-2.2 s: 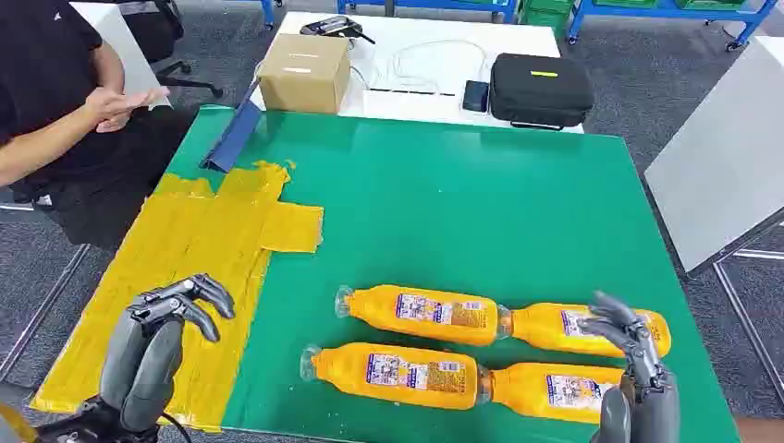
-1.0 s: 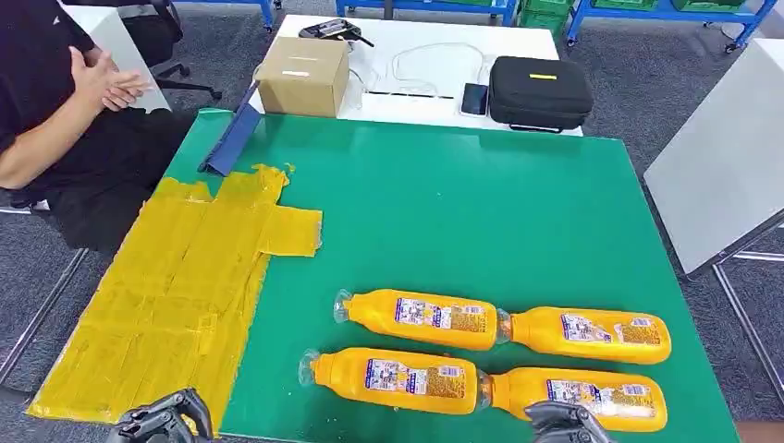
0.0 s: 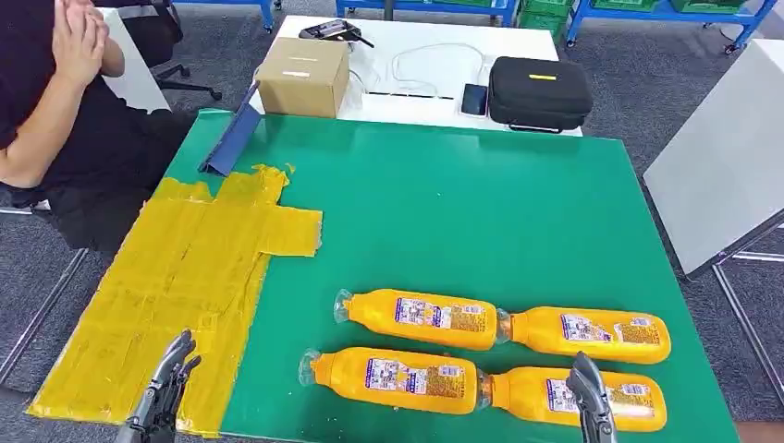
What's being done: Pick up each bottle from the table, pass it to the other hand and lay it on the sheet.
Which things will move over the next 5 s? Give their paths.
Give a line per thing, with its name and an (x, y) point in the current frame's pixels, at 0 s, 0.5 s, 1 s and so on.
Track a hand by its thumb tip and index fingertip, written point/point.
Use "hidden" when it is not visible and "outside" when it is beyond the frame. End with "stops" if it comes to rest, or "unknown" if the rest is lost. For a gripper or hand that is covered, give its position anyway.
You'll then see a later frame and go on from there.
orange detergent bottle: (393, 377) (393, 377) (393, 377) (393, 377) (393, 377) (393, 377) (393, 377) (392, 378) (378, 390) (376, 359) (389, 301)
left robot hand: (172, 392)/(187, 332) (135, 382)/(151, 278) (153, 363)/(165, 267) (170, 344)/(180, 256) (181, 329)/(189, 244) (192, 314)/(197, 232) (200, 297)/(209, 217) (212, 277)/(226, 200) (214, 258)/(232, 187) (200, 266)/(212, 201) (224, 311)/(225, 235)
right robot hand: (584, 422)/(571, 372) (586, 422)/(554, 318) (548, 397)/(546, 306) (511, 372)/(538, 294) (471, 388)/(488, 308) (430, 404)/(438, 322) (408, 411)/(413, 335) (401, 420)/(403, 348) (392, 420)/(386, 359) (406, 399)/(399, 339) (410, 361)/(422, 292)
human hand on the left: (59, 2)/(76, 2) (44, 2)/(64, 0) (50, 9)/(71, 2) (56, 15)/(78, 5) (34, 10)/(54, 3) (12, 4)/(29, 1) (35, 16)/(50, 9) (46, 23)/(65, 15) (35, 24)/(59, 16) (33, 21)/(67, 17) (58, 38)/(91, 30)
human hand on the right: (86, 5)/(71, 12) (81, 2)/(69, 5) (88, 2)/(72, 6) (96, 2)/(76, 7) (74, 7)/(56, 7) (53, 11)/(35, 7) (68, 18)/(71, 21) (67, 19)/(62, 19) (55, 19)/(27, 14) (60, 19)/(30, 16) (62, 35)/(71, 48)

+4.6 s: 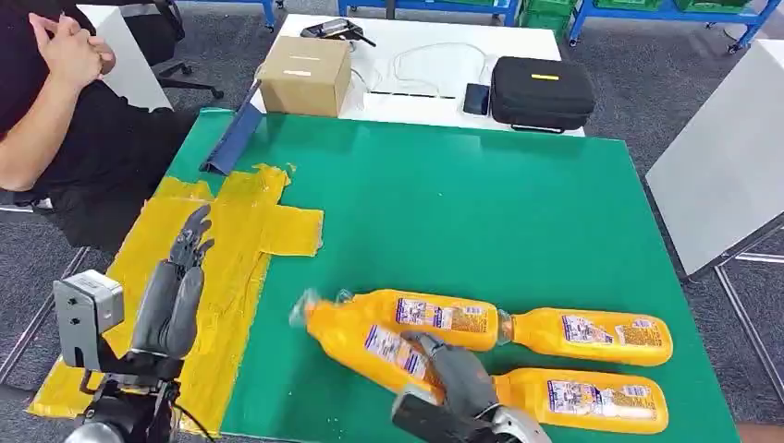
orange detergent bottle: (376, 350) (392, 289) (359, 304) (323, 306) (310, 310) (302, 317) (295, 324) (268, 313) (190, 278) (154, 262) (202, 306)
left robot hand: (197, 269)/(207, 206) (231, 321)/(229, 242) (260, 341)/(242, 243) (251, 327)/(230, 227) (252, 318)/(242, 241) (258, 312)/(261, 263) (264, 308)/(278, 281) (251, 300)/(258, 271) (210, 297)/(203, 244) (209, 308)/(220, 248) (247, 340)/(274, 297)
right robot hand: (410, 394)/(403, 334) (410, 353)/(427, 282) (386, 360)/(394, 286) (351, 358)/(352, 285) (341, 359)/(338, 288) (337, 362)/(331, 292) (334, 366)/(323, 296) (345, 371)/(345, 292) (373, 366)/(393, 282) (395, 345)/(420, 270) (404, 348)/(432, 267)
human hand on the left: (33, 20)/(69, 17) (65, 42)/(97, 33) (61, 47)/(89, 39) (84, 66)/(115, 62) (107, 117)/(134, 119) (128, 174)/(148, 183) (145, 220)/(159, 236) stops
human hand on the right: (61, 18)/(32, 16) (62, 39)/(81, 56) (71, 32)/(79, 69) (79, 57)/(94, 85) (120, 78)/(135, 99) (169, 96)/(181, 114) (208, 110)/(218, 125) outside outside outside outside

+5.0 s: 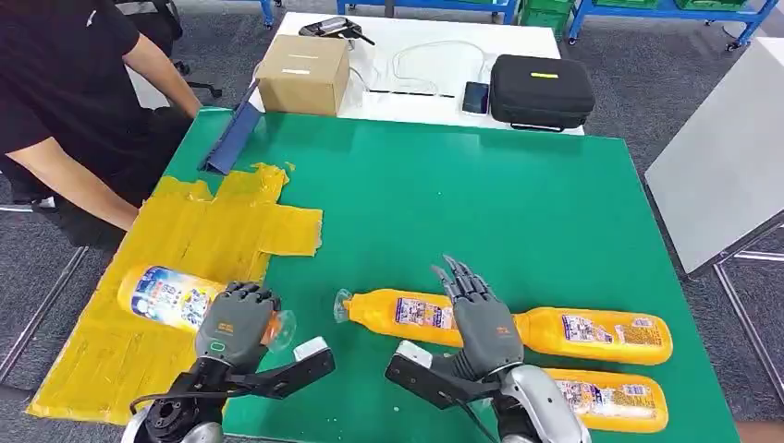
orange detergent bottle: (202, 306) (228, 344) (232, 348) (236, 351) (238, 352) (233, 354) (240, 255) (247, 156) (254, 58) (289, 74) (297, 77)
orange detergent bottle: (420, 316) (420, 316) (420, 316) (420, 319) (420, 318) (397, 286) (354, 286) (312, 286) (270, 286) (254, 277) (236, 275)
left robot hand: (247, 340)/(274, 297) (267, 373)/(294, 335) (284, 373)/(309, 324) (306, 367)/(328, 309) (303, 352)/(327, 286) (240, 337)/(265, 255) (250, 334)/(257, 242) (260, 331)/(250, 230) (270, 328)/(243, 218) (268, 308)/(259, 226) (263, 304)/(241, 225)
right robot hand: (404, 348)/(432, 267) (402, 339)/(432, 272) (404, 341)/(436, 282) (408, 343)/(438, 292) (413, 343)/(442, 301) (419, 339)/(431, 281) (385, 341)/(393, 274) (352, 342)/(355, 267) (318, 344)/(317, 259) (308, 331)/(303, 248) (325, 330)/(324, 252)
human hand on the left: (149, 220)/(162, 239) (149, 220)/(162, 239) (149, 218)/(162, 237) (151, 188)/(162, 201) (162, 177)/(172, 192) (201, 308)/(175, 360) (226, 233)/(214, 273) (252, 157)/(253, 185) (277, 82)/(292, 98) (314, 93)/(318, 110) (227, 153)/(232, 168)

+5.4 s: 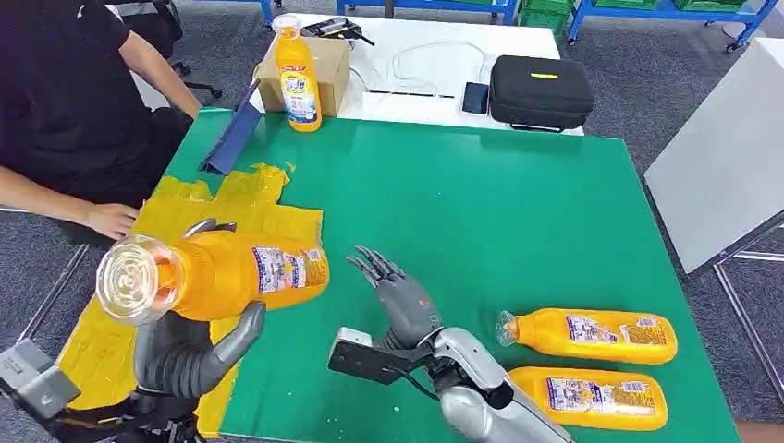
orange detergent bottle: (220, 275) (208, 272) (258, 303) (264, 339) (265, 341) (260, 341) (236, 337) (145, 320) (32, 245) (120, 130) (266, 85)
left robot hand: (258, 305)/(220, 221) (214, 343)/(203, 218) (277, 340)/(289, 278) (290, 361)/(300, 311) (286, 362)/(300, 303) (257, 365)/(286, 284) (230, 359)/(259, 279) (203, 355)/(231, 271) (166, 355)/(209, 263) (135, 353)/(202, 258) (133, 345)/(205, 252)
right robot hand: (344, 333)/(348, 258) (377, 389)/(394, 300) (432, 409)/(440, 310) (458, 431)/(468, 334) (513, 441)/(527, 376) (560, 441)/(580, 403) (574, 441)/(584, 388) (589, 437)/(607, 375) (600, 428)/(640, 367) (588, 422)/(628, 365) (560, 428)/(596, 371)
human hand on the left: (132, 210)/(140, 224) (147, 220)/(159, 237) (147, 223)/(159, 239) (147, 223)/(159, 239) (144, 209)/(159, 222) (143, 168)/(162, 177) (190, 249)/(185, 275) (144, 283)/(124, 313) (22, 228)/(25, 251) (108, 139)/(139, 159) (278, 88)/(289, 104)

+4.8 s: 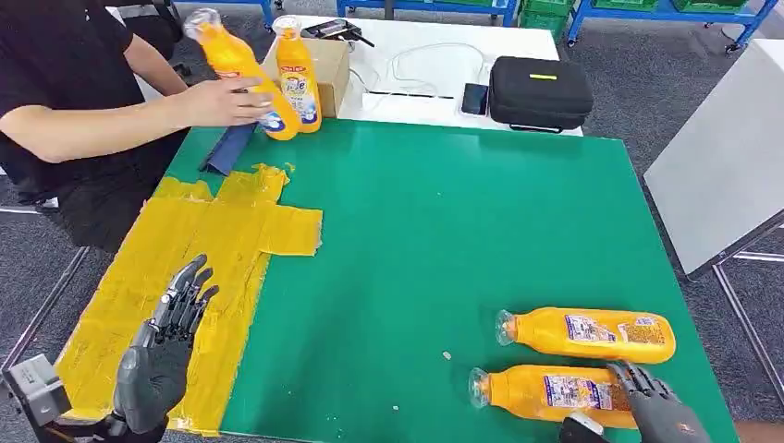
orange detergent bottle: (245, 76) (296, 98) stops
orange detergent bottle: (572, 395) (543, 405) (504, 378) (465, 352) (426, 325) (390, 299) (353, 272) (313, 267) (280, 262) (274, 268) (266, 292)
left robot hand: (135, 351)/(205, 257) (131, 335)/(205, 244) (148, 342)/(213, 249) (165, 349)/(222, 254) (187, 355)/(230, 256) (226, 354)/(236, 245) (265, 354)/(241, 235) (272, 334)/(247, 220) (272, 310)/(257, 209) (284, 313)/(264, 213) (304, 320)/(283, 225)
right robot hand: (571, 421)/(608, 365) (543, 438)/(578, 381) (509, 424)/(540, 364) (475, 410)/(502, 347) (442, 393)/(465, 327) (412, 365)/(432, 299) (382, 337)/(399, 270) (360, 323)/(367, 258) (335, 312)/(334, 247) (331, 311)/(329, 247) (331, 317)/(321, 248)
human hand on the left: (260, 81)/(273, 97) (306, 98)/(314, 115) (249, 142)/(258, 160) (192, 187)/(202, 204) (147, 222)/(157, 240) stops

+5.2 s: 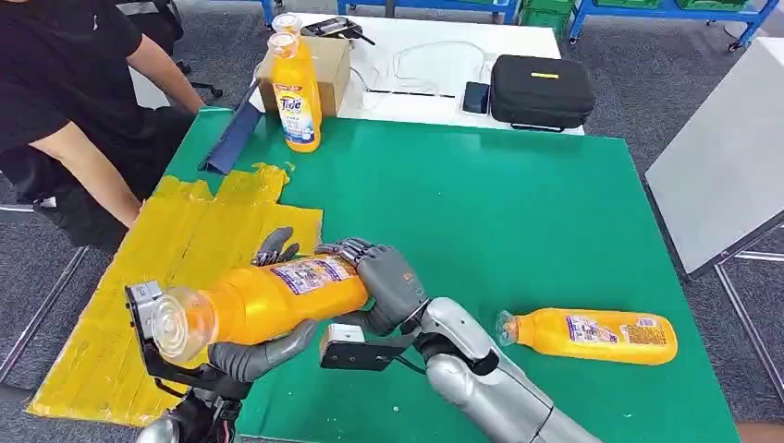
orange detergent bottle: (263, 302) (258, 302) (260, 306) (255, 302) (240, 309) (248, 343) (257, 349) (268, 350) (266, 354) (265, 353) (261, 349)
left robot hand: (312, 323)/(290, 230) (312, 321)/(306, 240) (313, 324)/(316, 256) (296, 328)/(290, 251) (261, 338)/(266, 265) (262, 370)/(275, 318) (273, 377)/(284, 321) (275, 373)/(289, 313) (243, 352)/(267, 278) (181, 338)/(221, 245) (163, 339)/(217, 240)
right robot hand: (331, 319)/(317, 248) (327, 319)/(315, 249) (331, 323)/(330, 256) (353, 341)/(370, 277) (413, 364)/(441, 284) (493, 369)/(518, 274) (534, 377)/(552, 283) (558, 401)/(574, 309) (577, 418)/(602, 332) (608, 384)/(656, 332) (615, 371)/(663, 326)
human hand on the left: (149, 218)/(154, 242) (149, 218)/(154, 242) (149, 218)/(154, 242) (149, 218)/(154, 242) (149, 218)/(154, 242) (151, 219)/(156, 243) (154, 220)/(158, 245) (151, 220)/(157, 244) (147, 218)/(160, 238) (170, 231)/(176, 260) (251, 314)/(234, 361)

